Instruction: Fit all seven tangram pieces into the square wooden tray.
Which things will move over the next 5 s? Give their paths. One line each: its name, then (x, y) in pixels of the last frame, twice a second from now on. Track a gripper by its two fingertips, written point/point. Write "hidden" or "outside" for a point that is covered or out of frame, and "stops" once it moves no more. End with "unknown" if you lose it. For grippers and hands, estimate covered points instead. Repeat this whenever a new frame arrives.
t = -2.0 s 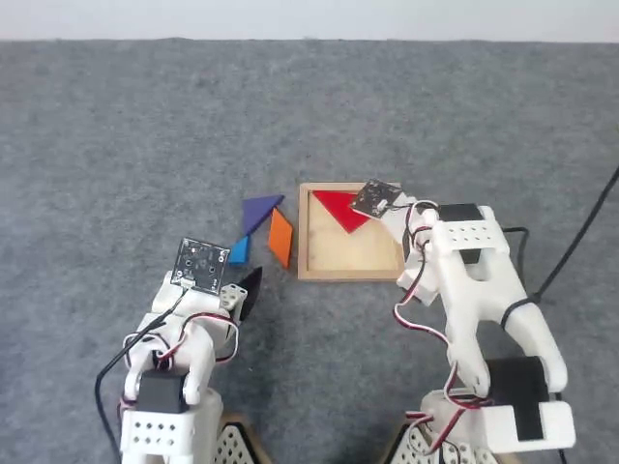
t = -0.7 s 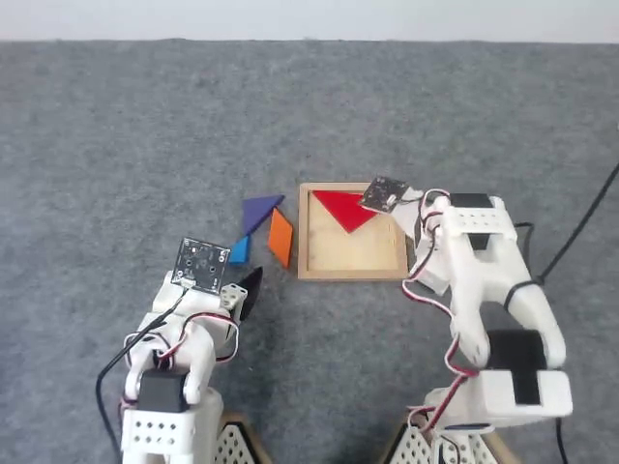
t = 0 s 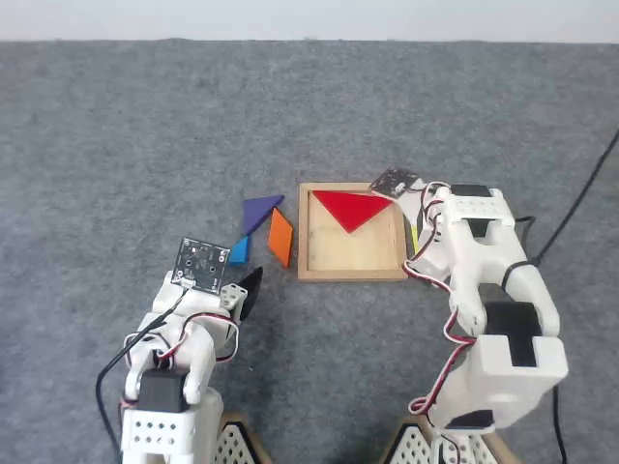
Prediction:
square wooden tray: (352, 232) (343, 229) (334, 226) (331, 224) (331, 224) (331, 224) (331, 224) (328, 223) (322, 220) (317, 216) (317, 216)
large red triangle: (351, 208) (347, 205) (343, 201) (341, 200) (341, 200) (341, 200) (341, 200) (339, 199) (330, 196) (322, 192) (322, 192)
large yellow triangle: (431, 240) (423, 237) (414, 234) (415, 235) (419, 236) (418, 235) (416, 235) (411, 234) (403, 229) (399, 223) (399, 222)
orange parallelogram: (280, 237) (273, 233) (265, 229) (262, 227) (262, 227) (262, 227) (262, 227) (261, 226) (255, 224) (251, 222) (251, 222)
purple triangle: (257, 211) (254, 208) (251, 206) (250, 205) (250, 205) (250, 205) (250, 205) (248, 204) (242, 202) (236, 201) (236, 201)
right gripper: (427, 254)/(443, 234) (420, 247)/(438, 227) (413, 241)/(432, 221) (412, 227)/(433, 209) (405, 222)/(429, 206) (393, 234)/(418, 216) (391, 239)/(416, 220) (390, 238)/(414, 219) (390, 232)/(416, 216) (402, 224)/(431, 212) (402, 207)/(435, 203)

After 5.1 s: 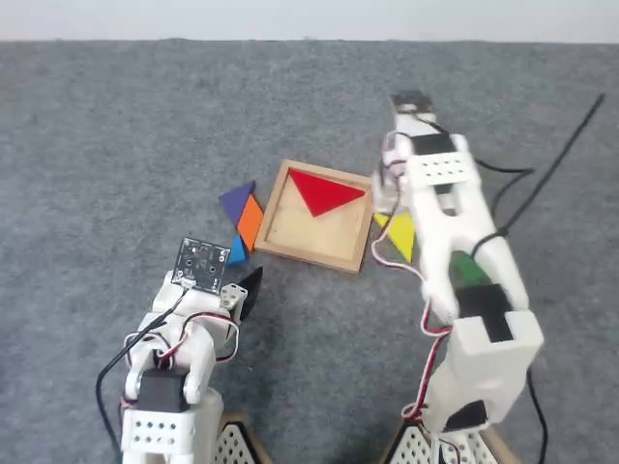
large yellow triangle: (399, 222) (399, 222) (399, 222) (400, 220) (418, 220) (421, 221) (422, 221) (409, 217) hidden (314, 221) (301, 239)
right gripper: (395, 201)/(428, 200) (379, 199)/(418, 206) (374, 216)/(418, 215) (373, 215)/(416, 213) (387, 220)/(430, 215) (388, 224)/(432, 215) (389, 225)/(433, 215) (379, 224)/(421, 210) (326, 239)/(351, 206) (313, 249)/(322, 210) (318, 246)/(309, 211)

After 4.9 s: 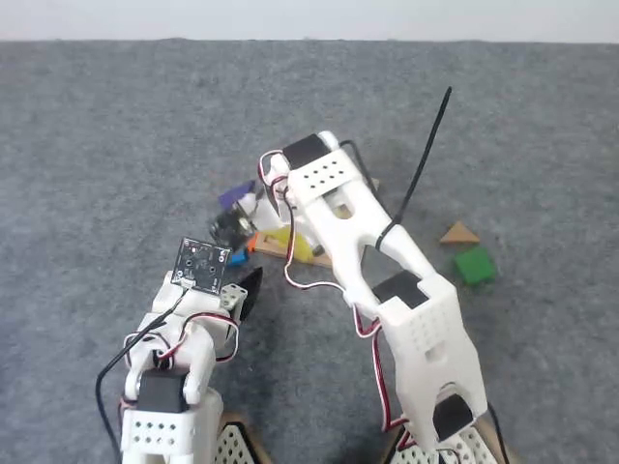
large yellow triangle: (303, 237) (292, 247) (287, 251) (287, 251) (287, 251) (287, 251) (287, 251) (287, 251) (288, 247) (289, 240) (289, 233)
right gripper: (317, 253)/(307, 218) (319, 217)/(321, 183) (328, 194)/(340, 162) (316, 252)/(334, 225) (300, 297)/(319, 272) (296, 297)/(315, 272) (296, 294)/(314, 270) (295, 288)/(311, 266) (299, 273)/(314, 254) (305, 261)/(319, 243) (309, 253)/(323, 235)

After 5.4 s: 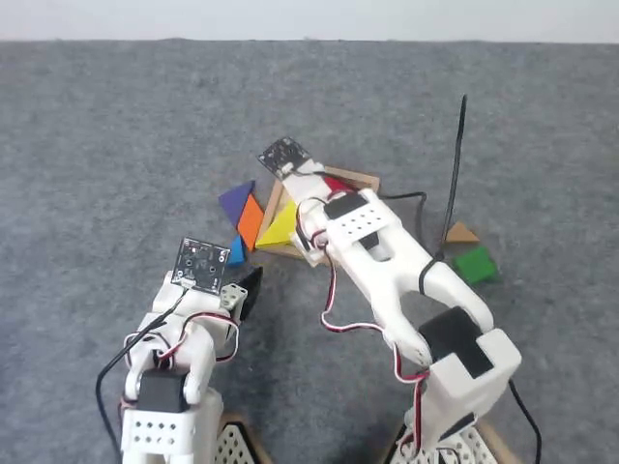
square wooden tray: (317, 216) (317, 216) (319, 213) (336, 225) (353, 237) stops
large red triangle: (326, 189) (327, 188) (328, 187) (345, 198) (362, 210) stops
large yellow triangle: (288, 228) (286, 221) (290, 206) (309, 218) (327, 231) stops
left gripper: (215, 261)/(261, 268) (215, 261)/(261, 268) (215, 261)/(261, 268) (215, 261)/(261, 268) (215, 261)/(261, 268) (215, 261)/(261, 268) (215, 261)/(261, 268) (221, 269)/(263, 285) (208, 244)/(249, 267) (212, 228)/(252, 251) (237, 235)/(275, 257)
right gripper: (311, 246)/(326, 229) (307, 238)/(321, 221) (313, 217)/(329, 201) (340, 232)/(356, 217) (367, 247)/(382, 233) (439, 268)/(458, 262) (453, 270)/(473, 266) (457, 277)/(477, 274) stops

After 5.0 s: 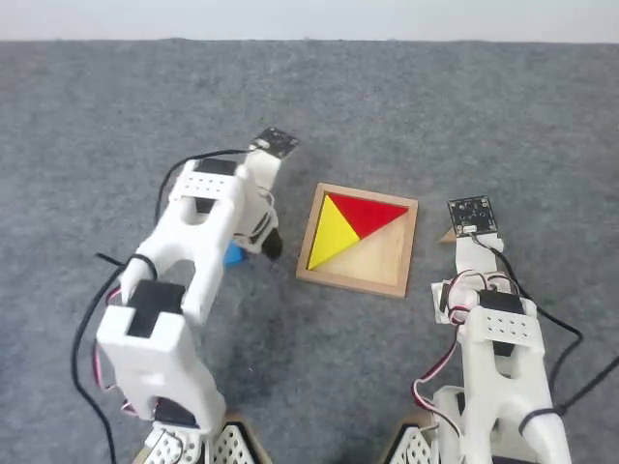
orange parallelogram: hidden (251, 221) (251, 223) (257, 236) (264, 252) (271, 268) (270, 266) (266, 259) (262, 252) (268, 249) (301, 242)
small blue triangle: (232, 253) (215, 250) hidden hidden hidden hidden hidden hidden hidden hidden hidden
left gripper: (237, 235)/(275, 257) (227, 220)/(261, 241) (243, 221)/(277, 244) (249, 233)/(280, 259) (253, 249)/(278, 277) (257, 264)/(276, 294) (256, 261)/(275, 291) (255, 253)/(274, 283) (254, 246)/(273, 275) (261, 241)/(276, 267) (295, 234)/(309, 257)

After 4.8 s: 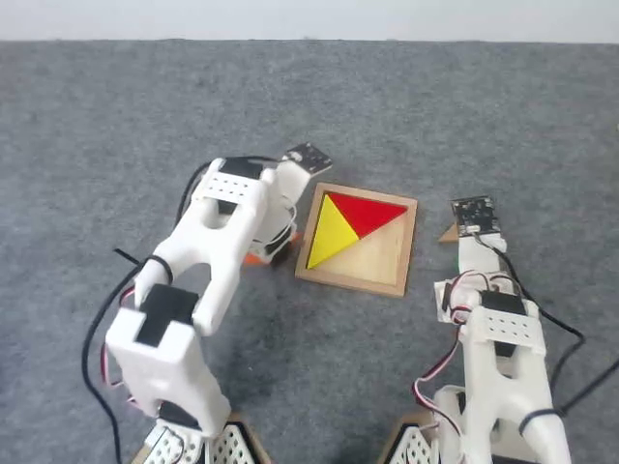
orange parallelogram: (272, 247) (346, 235) (383, 228) (389, 234) stops
green square: hidden (474, 266) (474, 266) (474, 266) (474, 266) (474, 266) (474, 266) (474, 266) (474, 266) (470, 271) (465, 277)
left gripper: (265, 239)/(279, 262) (340, 226)/(354, 250) (376, 221)/(392, 245) (380, 219)/(400, 244) (346, 181)/(371, 202) (215, 157)/(248, 168) (190, 229)/(221, 240) stops
right gripper: (461, 280)/(481, 278) (486, 280)/(506, 280) (495, 279)/(516, 281) (495, 279)/(516, 281) (495, 279)/(516, 281) (482, 276)/(502, 277) (480, 276)/(500, 276) (465, 244)/(485, 237) (458, 236)/(478, 221) (459, 242)/(479, 223) (460, 247)/(480, 227)

